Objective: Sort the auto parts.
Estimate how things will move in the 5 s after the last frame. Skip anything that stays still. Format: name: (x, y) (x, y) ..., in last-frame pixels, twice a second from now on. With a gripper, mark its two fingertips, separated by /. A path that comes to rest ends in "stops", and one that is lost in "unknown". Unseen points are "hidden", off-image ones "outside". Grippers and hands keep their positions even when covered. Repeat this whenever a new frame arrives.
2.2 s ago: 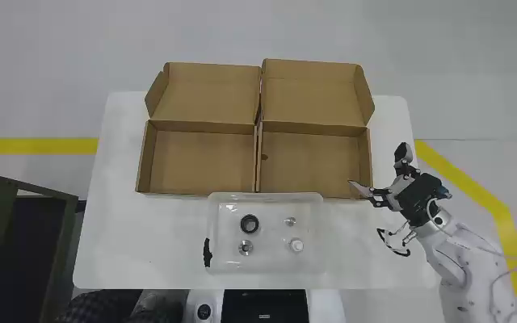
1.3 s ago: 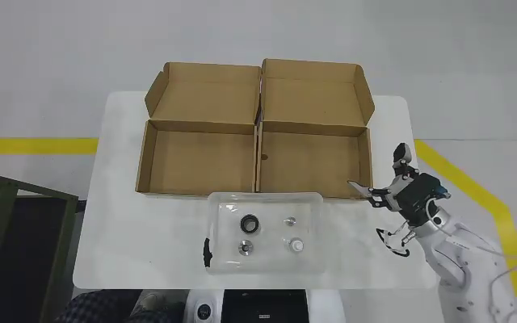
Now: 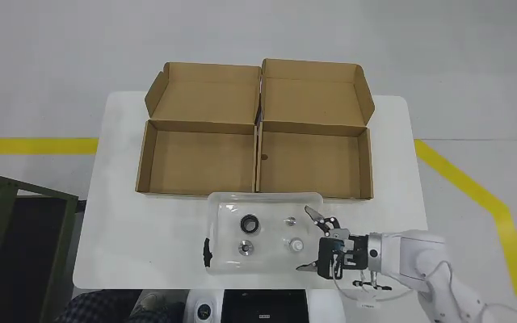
white plastic bottle: (295, 244) (295, 244) (295, 244) (295, 244) (294, 244) (290, 234) (287, 210) (292, 173) (301, 161) (292, 159) (287, 153)
robot's right gripper: (297, 270)/(304, 208) (300, 266)/(306, 206) (295, 262)/(299, 213) (292, 257)/(294, 221) (289, 251)/(289, 234) (284, 249)/(284, 231) (280, 215)/(285, 196) (290, 179)/(297, 160) (299, 167)/(307, 148) (290, 166)/(298, 146) (276, 156)/(284, 140)

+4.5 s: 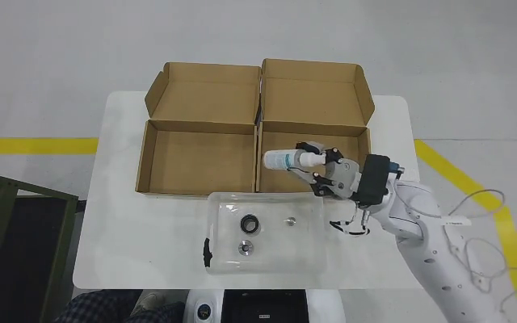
white plastic bottle: (292, 159) (287, 153) (283, 148) (281, 145) stops
robot's right gripper: (290, 166)/(298, 146) (276, 156)/(284, 140) (275, 151)/(281, 137) (275, 147)/(281, 134) (271, 155)/(285, 124) (273, 165)/(293, 114) (272, 210)/(287, 151) (281, 249)/(288, 189) (286, 258)/(289, 202) (288, 249)/(291, 202) (288, 238)/(290, 207)

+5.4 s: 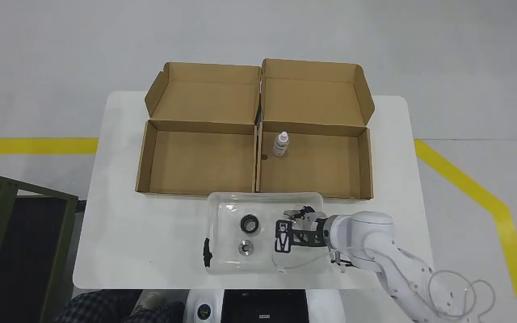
small vial with silver cap: (290, 221) (288, 222) (288, 201) (287, 180) (286, 159) (294, 151) (287, 155) (288, 157) (299, 155) stops
robot's right gripper: (287, 232)/(289, 210) (284, 225)/(284, 219) (271, 225)/(271, 218) (270, 189)/(272, 181) (286, 163)/(290, 153) (298, 156)/(303, 146) (289, 159)/(292, 150) (287, 160)/(290, 152) (295, 157)/(298, 151) (299, 158)/(301, 153) (294, 160)/(299, 149)

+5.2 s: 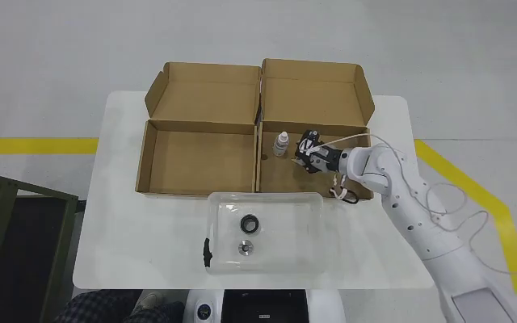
black cylindrical sleeve: (250, 224) (250, 224) (250, 224) (250, 224) (250, 224) (249, 223) (249, 223) (248, 222) (242, 220) (240, 214) (250, 197)
robot's right gripper: (291, 160)/(299, 145) (288, 160)/(297, 137) (265, 196)/(271, 167) (246, 230)/(248, 200) (242, 245)/(242, 209) (245, 241)/(245, 206) (245, 236)/(246, 206) (243, 235)/(244, 207) (238, 230)/(239, 208) (234, 225)/(235, 199) (242, 211)/(246, 181)

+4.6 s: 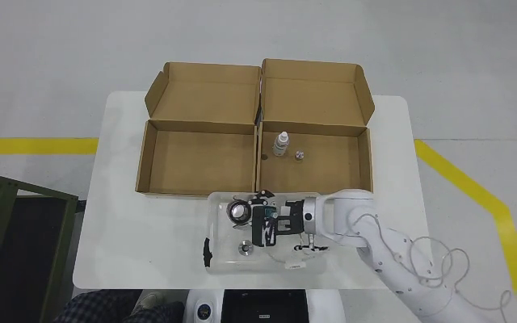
black cylindrical sleeve: (239, 212) (253, 193) (291, 171) (297, 168) (273, 175) (249, 173) (231, 165) (227, 167) (229, 170) stops
robot's right gripper: (234, 224)/(235, 197) (246, 207)/(251, 177) (282, 181)/(293, 151) (292, 178)/(303, 148) (264, 192)/(271, 164) (242, 185)/(246, 159) (225, 176)/(229, 152) (222, 178)/(225, 156) (227, 180)/(230, 160) stops

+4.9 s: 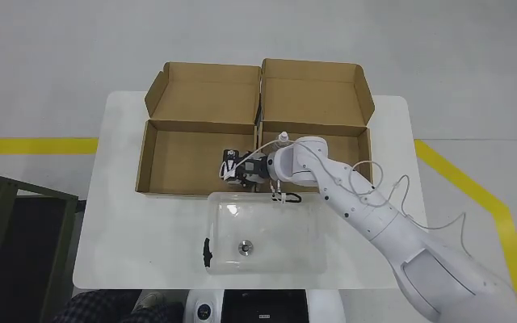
silver metal bushing: (246, 248) (246, 248) (246, 248) (246, 248) (246, 248) (246, 248) (246, 248) (244, 246) (240, 237) (234, 217) (240, 191)
robot's right gripper: (229, 181)/(231, 161) (229, 183)/(232, 158) (221, 182)/(225, 144) (227, 206)/(228, 165) (249, 240)/(245, 196) (251, 256)/(246, 216) (252, 258)/(246, 221) (243, 257)/(239, 233) (237, 247)/(234, 232) (227, 223)/(227, 206) (232, 204)/(233, 182)

